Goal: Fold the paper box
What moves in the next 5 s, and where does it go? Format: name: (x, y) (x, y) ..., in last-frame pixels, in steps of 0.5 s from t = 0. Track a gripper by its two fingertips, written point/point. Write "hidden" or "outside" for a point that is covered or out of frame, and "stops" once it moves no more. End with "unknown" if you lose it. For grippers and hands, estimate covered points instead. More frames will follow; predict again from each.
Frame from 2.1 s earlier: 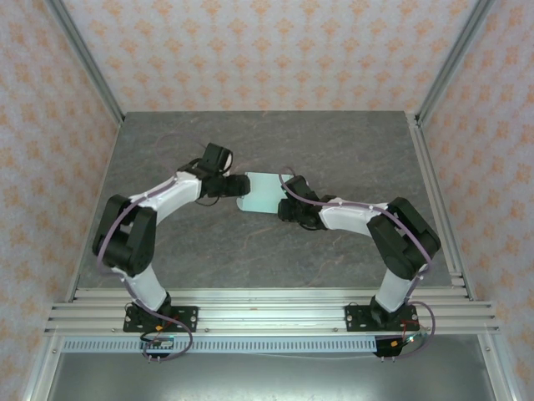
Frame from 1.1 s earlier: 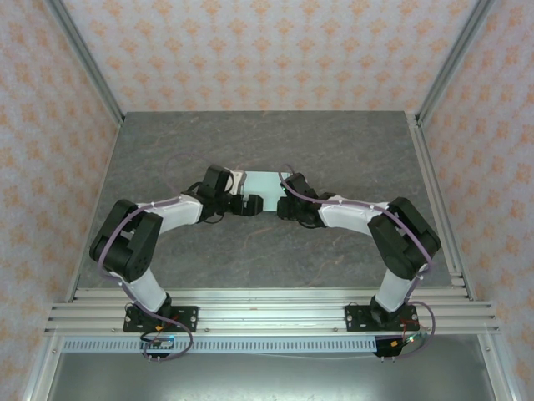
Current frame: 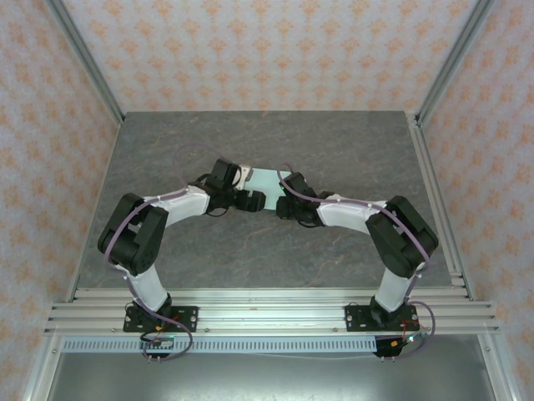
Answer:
robot's left gripper: (240, 196)/(262, 201) (238, 198)/(260, 203) (240, 195)/(261, 199) (240, 197)/(260, 202) (242, 200)/(261, 204) (242, 200)/(258, 204) (238, 196)/(256, 200) (237, 194)/(256, 199) (232, 157)/(253, 161) (253, 155)/(266, 157) (259, 163)/(267, 165)
robot's right gripper: (281, 208)/(288, 208) (280, 208)/(295, 209) (280, 194)/(296, 196) (278, 195)/(291, 198) (276, 195)/(289, 198) (276, 195)/(289, 198) (275, 195)/(289, 197) (277, 193)/(292, 196) (284, 199)/(296, 202) (270, 207)/(276, 209) (262, 210)/(267, 211)

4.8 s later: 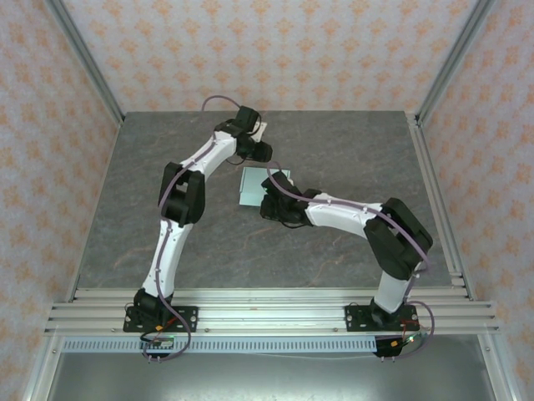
robot's left gripper: (257, 156)/(268, 157) (259, 164)/(266, 166) (259, 165)/(266, 166) (259, 165)/(265, 167) (259, 165)/(265, 167) stops
robot's right gripper: (265, 209)/(271, 210) (260, 212)/(265, 213) (260, 214)/(264, 214) (260, 218)/(263, 218) (258, 215)/(261, 215) (260, 214)/(263, 214) (262, 213)/(265, 213) (263, 213)/(264, 213) (264, 212)/(264, 212) (265, 214)/(265, 214) (270, 222)/(270, 222)

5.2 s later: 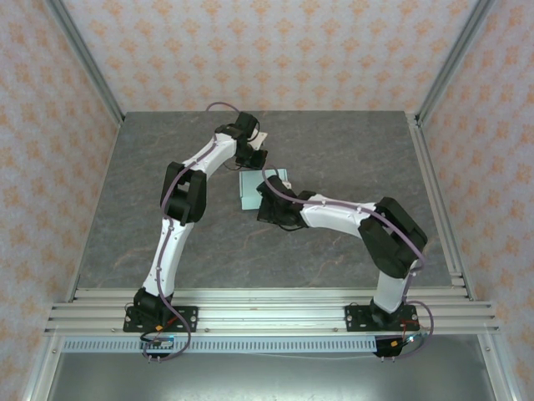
robot's left gripper: (260, 167)/(260, 167) (260, 167)/(260, 167) (260, 167)/(260, 167) (260, 168)/(260, 168) (260, 167)/(260, 167) (260, 167)/(260, 167) (256, 172)/(256, 172) (254, 174)/(254, 174) (250, 177)/(250, 177) stops
robot's right gripper: (267, 213)/(267, 213) (267, 209)/(267, 209) (264, 207)/(264, 207) (264, 205)/(264, 205) (263, 204)/(263, 204) (261, 202)/(261, 202) (278, 201)/(278, 201) (293, 202)/(295, 203) (276, 197)/(292, 208) (259, 194)/(273, 208) (256, 194)/(270, 207)

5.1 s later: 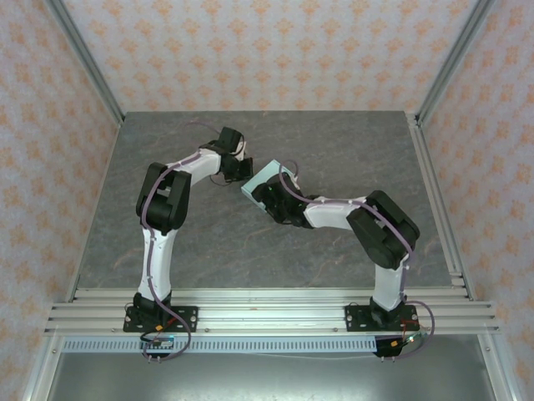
robot's left gripper: (250, 177)/(250, 177) (251, 175)/(251, 175) (250, 174)/(250, 174) (251, 173)/(251, 173) (252, 173)/(252, 173) (258, 168)/(258, 168) (261, 167)/(261, 167) (262, 166)/(262, 166) (262, 166)/(262, 166) (261, 165)/(261, 165) (231, 154)/(238, 153)
robot's right gripper: (256, 194)/(269, 207) (253, 197)/(263, 207) (269, 198)/(284, 213) (286, 175)/(299, 189) (278, 175)/(292, 188) (279, 179)/(294, 191) (275, 176)/(290, 186) (271, 173)/(288, 185) (272, 173)/(288, 185) (277, 183)/(294, 197) (288, 168)/(304, 177)

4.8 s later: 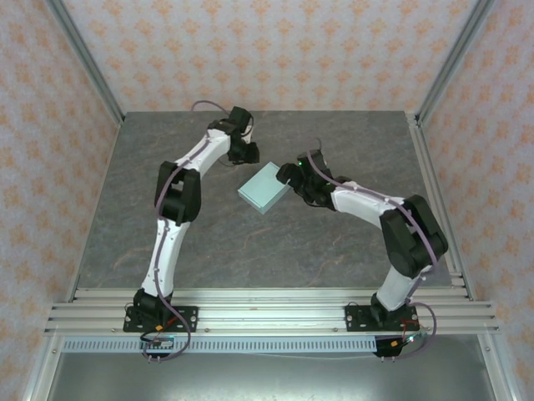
mint green paper box: (264, 188) (264, 188) (270, 187) (275, 185) (278, 182) stops
robot's left gripper: (249, 161)/(255, 161) (221, 179)/(223, 179) (238, 206)/(238, 206) (244, 193)/(244, 193) (243, 177)/(244, 177) (180, 185)/(200, 180) (151, 195)/(182, 190) (161, 194)/(190, 191) (163, 186)/(192, 184) stops
robot's right gripper: (282, 175)/(300, 187) (290, 156)/(304, 165) (278, 160)/(294, 169) (282, 172)/(297, 181) (288, 176)/(305, 187) (321, 173)/(347, 184) (365, 186)/(393, 198) (366, 185)/(395, 194) (361, 186)/(390, 192) (364, 181)/(392, 188) (364, 181)/(392, 188)

